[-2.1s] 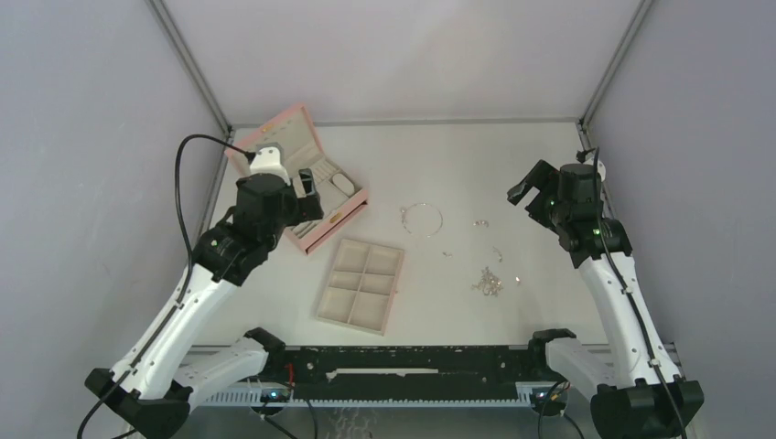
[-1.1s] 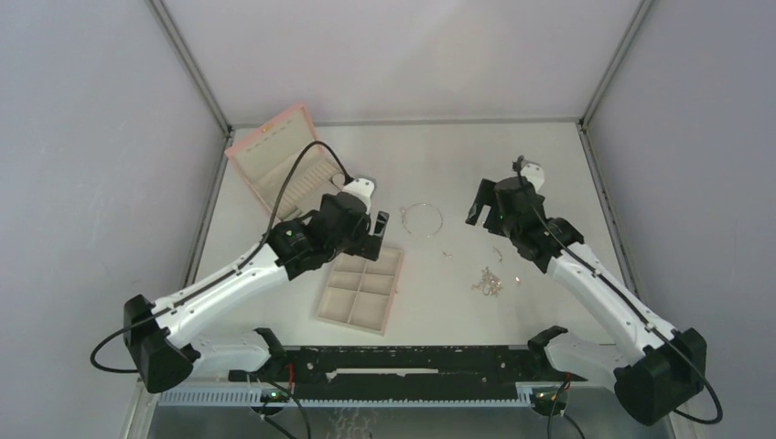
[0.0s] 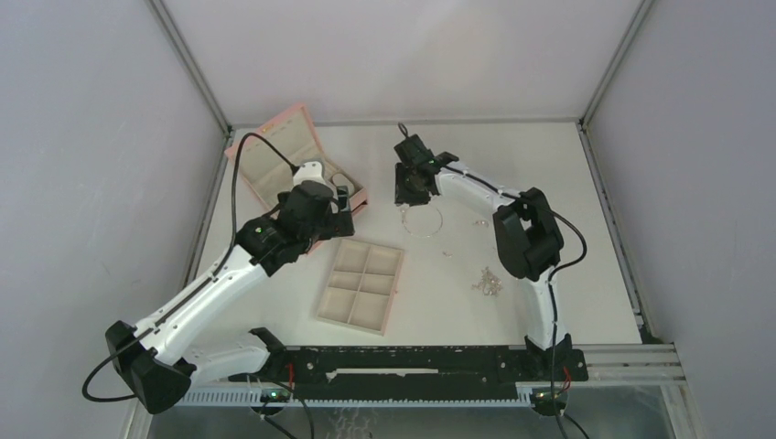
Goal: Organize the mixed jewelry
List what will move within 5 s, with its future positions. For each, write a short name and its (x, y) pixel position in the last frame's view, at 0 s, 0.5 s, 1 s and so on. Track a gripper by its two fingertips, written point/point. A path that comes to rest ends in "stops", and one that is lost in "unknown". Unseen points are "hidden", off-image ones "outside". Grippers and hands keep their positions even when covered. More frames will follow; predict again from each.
thin silver bangle bracelet: (422, 219) (422, 219) (421, 220) (421, 222) (421, 225) (415, 230) (386, 237) (384, 239) (384, 239) (382, 239) (339, 171)
robot's left gripper: (311, 220)/(348, 217) (309, 223)/(346, 220) (309, 225)/(346, 221) (309, 225)/(346, 221) (297, 218)/(333, 212) (312, 203)/(342, 193) (359, 209)/(376, 196) (376, 224)/(387, 217) (383, 221)/(383, 221) (379, 218)/(379, 218) (315, 167)/(315, 167)
robot's right gripper: (399, 203)/(411, 204) (399, 218)/(410, 218) (400, 222)/(405, 221) (409, 223)/(409, 223) (408, 227)/(408, 227) (400, 229)/(400, 229) (385, 247)/(385, 247) (384, 249)/(384, 249) (385, 250)/(385, 250) (382, 254)/(397, 235) (417, 191)/(442, 172)

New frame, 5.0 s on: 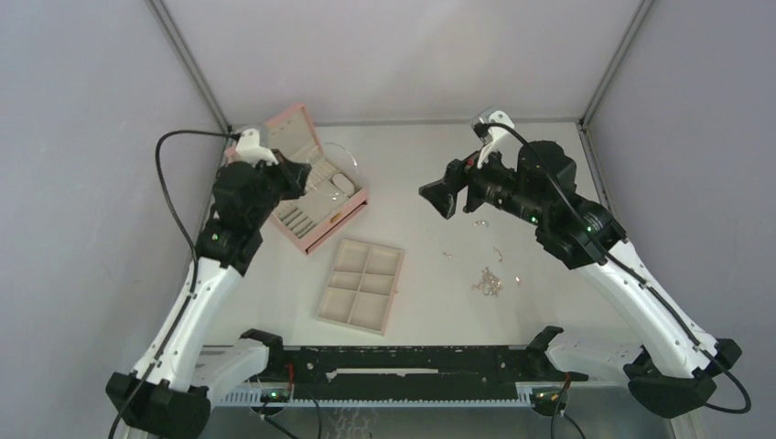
thin silver bangle bracelet: (335, 164) (278, 150) stops
robot's left gripper: (309, 165)/(309, 165) (258, 146)/(258, 146) (275, 137)/(275, 137) (274, 140)/(274, 140) (273, 141)/(273, 141) (271, 143)/(271, 143) (266, 140)/(266, 140) (268, 142)/(268, 142) (266, 144)/(266, 144) stops
robot's right gripper: (420, 188)/(445, 171) (425, 194)/(450, 183) (433, 194)/(458, 185) (440, 196)/(465, 188) (443, 195)/(468, 188) stops

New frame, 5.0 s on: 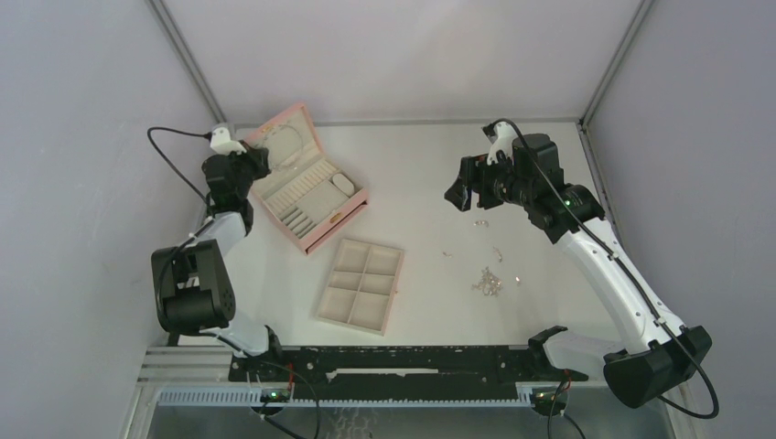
small dangling earring: (481, 223) (481, 223) (481, 223) (481, 223) (481, 223) (481, 223) (477, 223) (469, 223) (448, 234) (437, 245) (436, 246)
robot's left gripper: (265, 149)/(265, 149) (250, 152)/(277, 145) (274, 155)/(309, 159) (297, 194)/(333, 202) (291, 206)/(328, 203) (294, 211)/(330, 209) (296, 214)/(332, 212) (295, 215)/(332, 213) (295, 216)/(331, 214) (297, 218)/(333, 217) (300, 220)/(335, 219)
robot's right gripper: (448, 194)/(473, 187) (447, 195)/(472, 188) (459, 193)/(487, 190) (503, 242)/(527, 253) (480, 233)/(492, 239) (479, 212)/(485, 217) (477, 218)/(485, 224) (474, 220)/(474, 220) (448, 233)/(448, 233) (434, 244)/(442, 245) (436, 244)/(439, 244)

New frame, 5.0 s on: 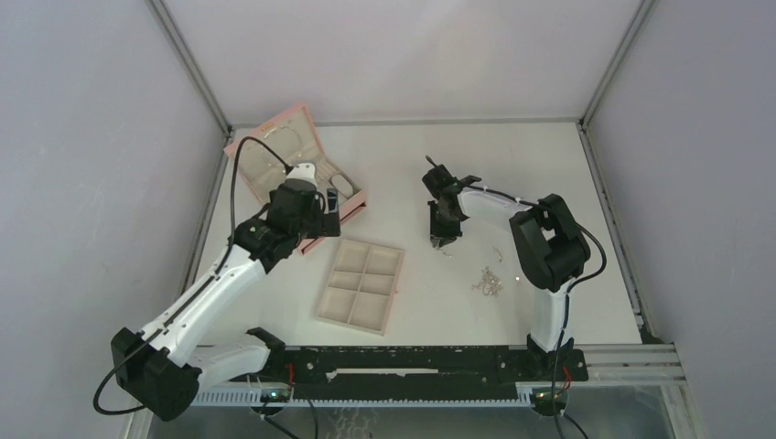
small dangling earring: (436, 246) (435, 243) (423, 252) (410, 262) (405, 263) (404, 260) (438, 234) stops
robot's left gripper: (299, 220)/(335, 219) (301, 205)/(336, 201) (352, 229)/(376, 217) (363, 245)/(386, 227) (366, 244)/(385, 230) (375, 245)/(395, 235) (362, 242)/(385, 231) stops
robot's right gripper: (436, 244)/(440, 244) (436, 241)/(436, 241) (421, 251)/(421, 251) (409, 257)/(409, 257) (405, 262)/(405, 262) (404, 258)/(404, 258) (438, 230)/(438, 230) (427, 242)/(437, 234) (432, 214)/(434, 214) (427, 226)/(431, 226) (428, 228)/(432, 229)

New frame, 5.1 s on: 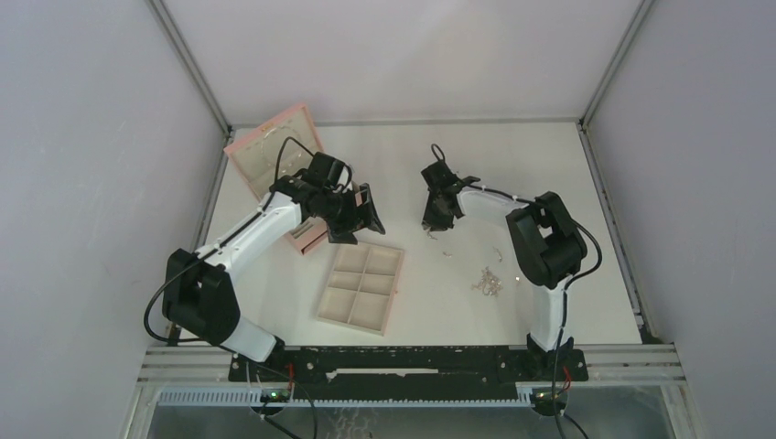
small dangling earring: (432, 234) (431, 234) (430, 234) (430, 234) (430, 234) (429, 234) (427, 237) (426, 243) (421, 246) (415, 248) (414, 246)
robot's left gripper: (358, 241)/(383, 232) (359, 242)/(383, 233) (359, 244)/(384, 234) (359, 243)/(384, 234) (359, 244)/(384, 235) (359, 244)/(384, 234) (359, 244)/(384, 234) (362, 247)/(388, 236) (385, 239)/(406, 227) (392, 233)/(410, 218) (402, 241)/(417, 230)
robot's right gripper: (426, 227)/(431, 229) (423, 228)/(427, 229) (426, 229)/(430, 229) (425, 230)/(428, 230) (425, 230)/(429, 230) (425, 232)/(429, 232) (426, 233)/(426, 233) (434, 244)/(434, 244) (420, 237)/(420, 237) (420, 260)/(420, 260) (415, 245)/(415, 245)

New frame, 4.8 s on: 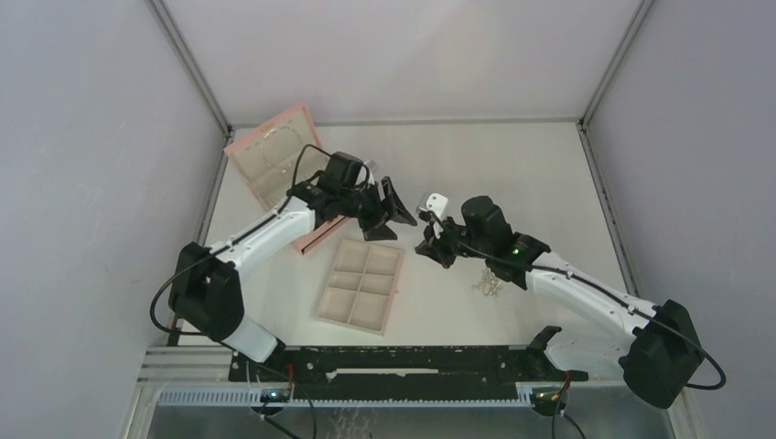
small dangling earring: (415, 250) (412, 240) (412, 239) (412, 239) (412, 240) (411, 241) (403, 232) (388, 224) (368, 201) (391, 188) (403, 181)
robot's left gripper: (398, 237)/(416, 224) (406, 239)/(416, 232) (411, 238)/(417, 233) (415, 237)/(417, 234) (417, 235)/(417, 235) (411, 237)/(411, 237) (402, 227)/(402, 227) (390, 216)/(390, 216) (362, 193)/(362, 193) (395, 181)/(395, 181) (403, 169)/(403, 169)
robot's right gripper: (416, 250)/(416, 250) (415, 240)/(415, 240) (415, 239)/(415, 239) (415, 239)/(415, 239) (415, 238)/(415, 238) (414, 241)/(419, 234) (438, 217)/(449, 210) (455, 206)/(466, 203) (447, 210)/(458, 207) (404, 237)/(414, 224) (403, 223)/(415, 210)

